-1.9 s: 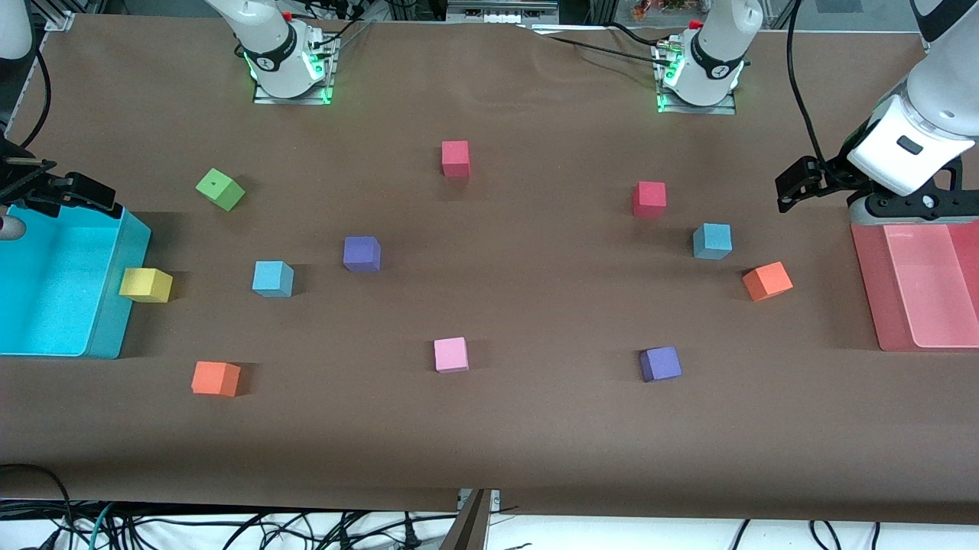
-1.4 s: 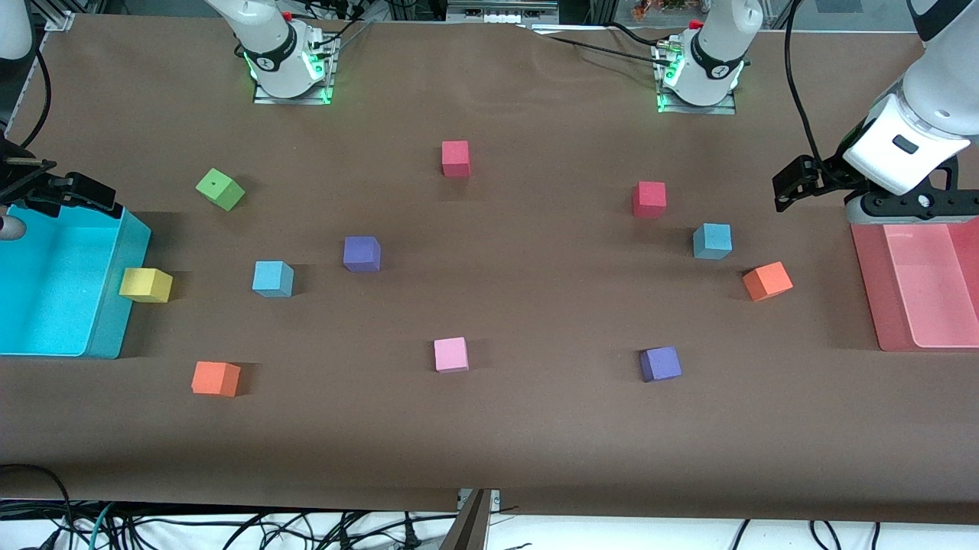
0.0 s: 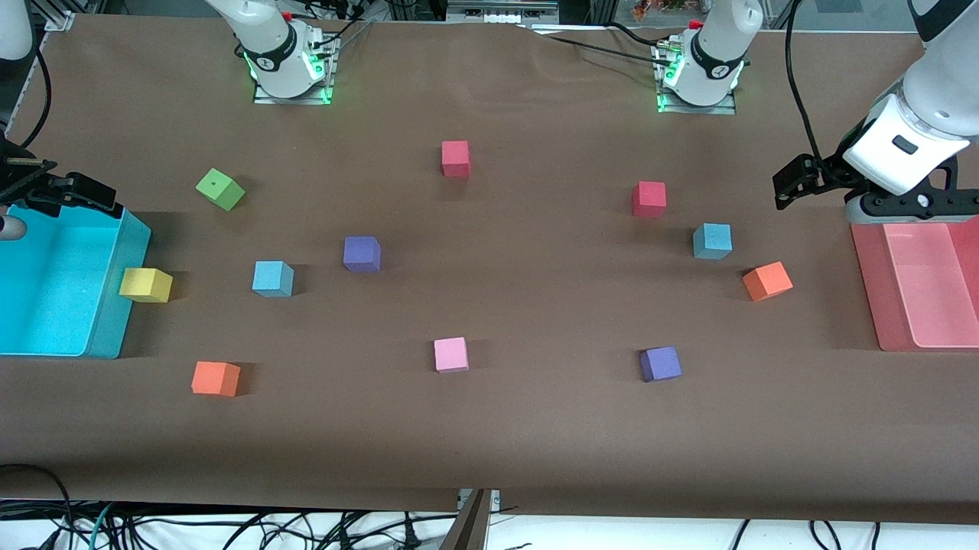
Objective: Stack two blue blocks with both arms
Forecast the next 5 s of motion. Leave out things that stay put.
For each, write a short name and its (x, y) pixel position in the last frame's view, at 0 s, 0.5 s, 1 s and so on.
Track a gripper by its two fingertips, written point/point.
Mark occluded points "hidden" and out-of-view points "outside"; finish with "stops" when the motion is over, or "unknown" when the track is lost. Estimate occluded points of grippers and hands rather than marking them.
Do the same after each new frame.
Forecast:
robot's right gripper: (61, 211)/(118, 213) (62, 211)/(119, 213) (62, 211)/(119, 213) (94, 237)/(146, 238) (189, 271)/(235, 271) (234, 276)/(276, 281) (244, 273)/(285, 278) (242, 272)/(282, 274) (246, 273)/(286, 275) (257, 274)/(281, 275) (259, 278)/(283, 279)

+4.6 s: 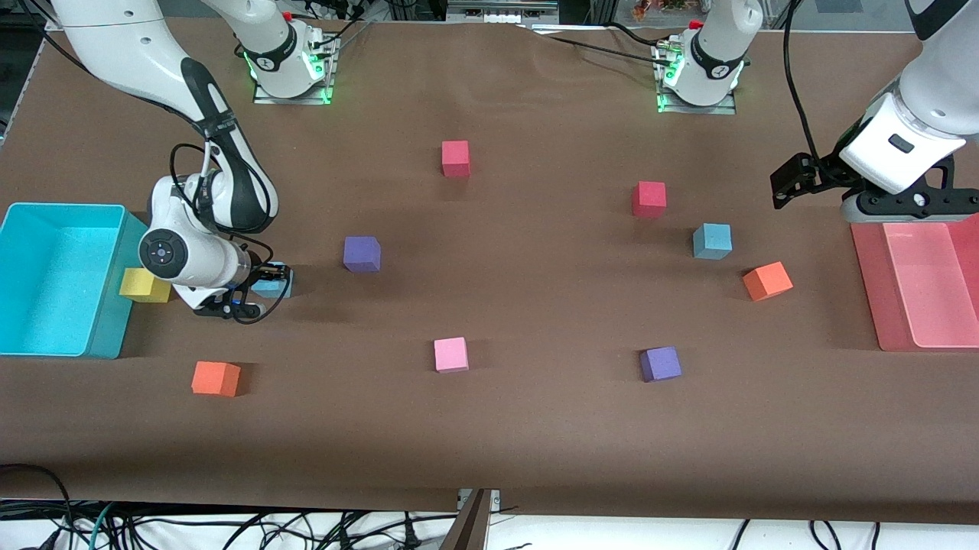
light blue block: (272, 278) (284, 283) (356, 277) hidden hidden hidden (496, 247) stops
robot's left gripper: (778, 202)/(841, 201) (779, 202)/(842, 201) (779, 202)/(843, 201) (779, 202)/(842, 201) (779, 202)/(843, 201) (781, 202)/(844, 201) (781, 202)/(844, 201) (780, 202)/(844, 201) (778, 202)/(842, 201) (779, 204)/(842, 203) (760, 223)/(818, 222)
robot's right gripper: (259, 274)/(282, 276) (265, 278)/(288, 278) (334, 264)/(359, 263) (423, 260)/(446, 259) (464, 251)/(485, 249) (478, 246)/(499, 245) (484, 244)/(504, 243) (475, 246)/(514, 245) (473, 250)/(513, 247) (442, 259)/(483, 247) (415, 277)/(450, 250)

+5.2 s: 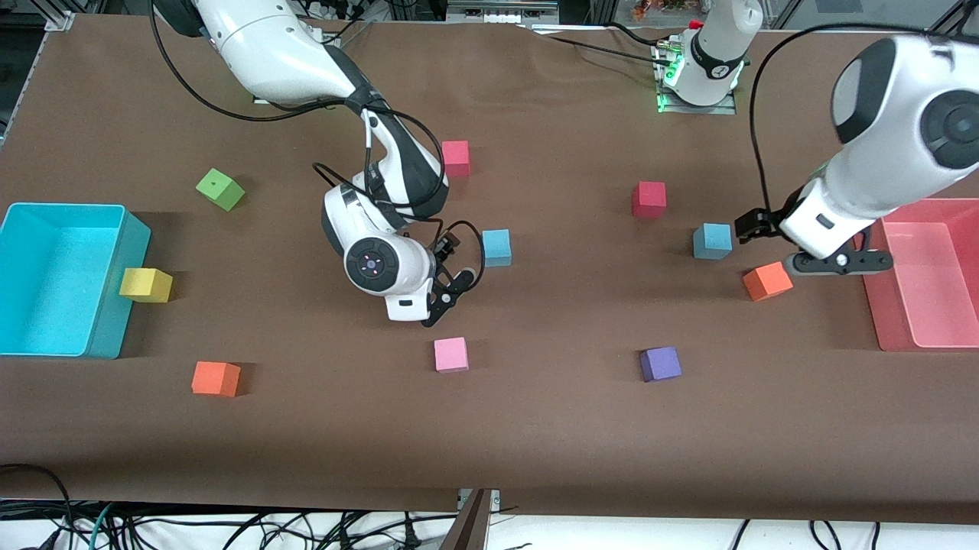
light blue block: (711, 240) (711, 240) (711, 240) (711, 240) (711, 240) (711, 240) (711, 240) (712, 240) (709, 236) (678, 211) (583, 203)
robot's left gripper: (743, 237)/(796, 236) (723, 252)/(770, 250) (725, 257)/(768, 257) (713, 250)/(754, 252) (699, 245)/(739, 247) (697, 244)/(737, 246) (694, 244)/(733, 246) (698, 245)/(724, 247) (702, 242)/(727, 244) (674, 208)/(703, 213) (568, 205)/(595, 206)
robot's right gripper: (419, 284)/(448, 253) (426, 280)/(448, 245) (442, 269)/(462, 234) (454, 268)/(466, 230) (461, 261)/(467, 221) stops

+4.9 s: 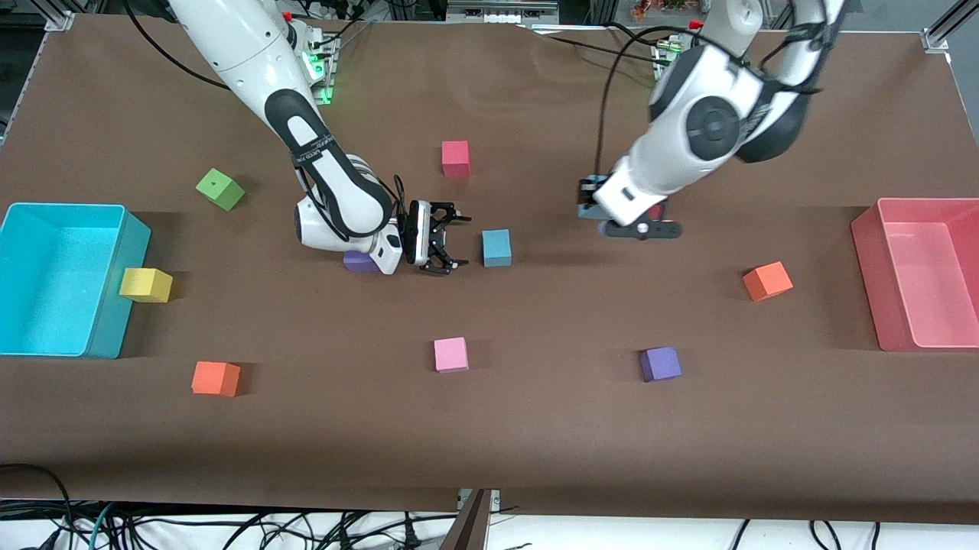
light blue block: (597, 200) (513, 217) (500, 229) stops
robot's left gripper: (585, 203)/(612, 204) (504, 216)/(528, 213) (490, 225)/(514, 220) (487, 234)/(510, 229) (487, 234)/(510, 229) (489, 240)/(513, 234) (487, 240)/(509, 236) (480, 241)/(517, 233) (483, 249)/(524, 239) (586, 241)/(632, 231) (733, 192)/(789, 194)
robot's right gripper: (466, 261)/(469, 222) (466, 261)/(469, 222) (465, 262)/(467, 223) (465, 262)/(467, 223) (465, 262)/(467, 223) (465, 263)/(467, 224) (464, 263)/(466, 224) (464, 263)/(466, 224) (463, 264)/(465, 225) (460, 267)/(463, 228) (444, 266)/(452, 225)

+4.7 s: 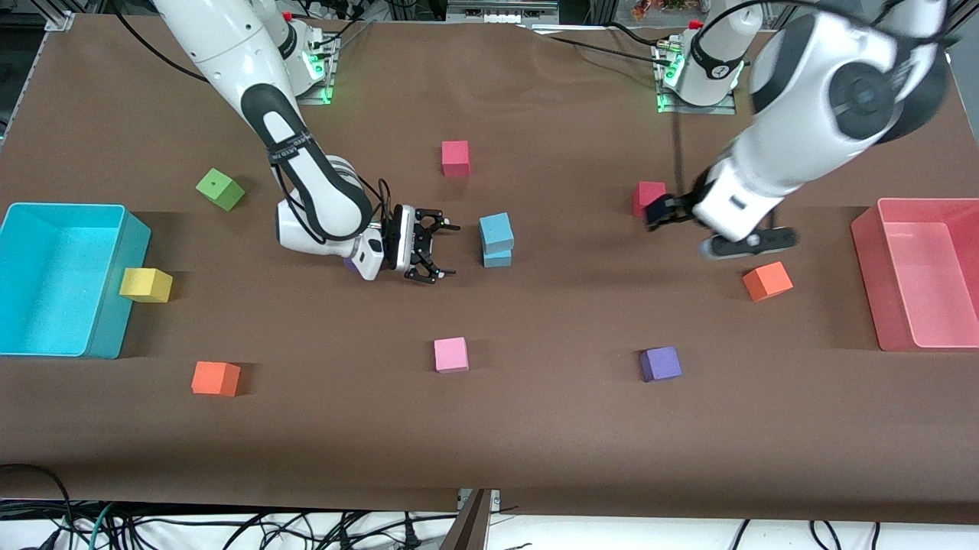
robot's left gripper: (650, 225)/(699, 219) (755, 185)/(813, 189) (761, 186)/(820, 190) (759, 187)/(820, 191) (765, 187)/(826, 191) (778, 195)/(840, 200) (779, 202)/(841, 206) (781, 203)/(842, 207) (781, 204)/(844, 208) (780, 208)/(842, 212) (775, 208)/(836, 213)
robot's right gripper: (454, 271)/(458, 231) (428, 267)/(439, 225) (362, 285)/(375, 243) (239, 283)/(253, 240) (182, 243)/(217, 209) (122, 232)/(171, 199) (72, 232)/(133, 218) (32, 172)/(95, 176) (59, 173)/(119, 177) (49, 174)/(108, 180) (56, 184)/(115, 189)

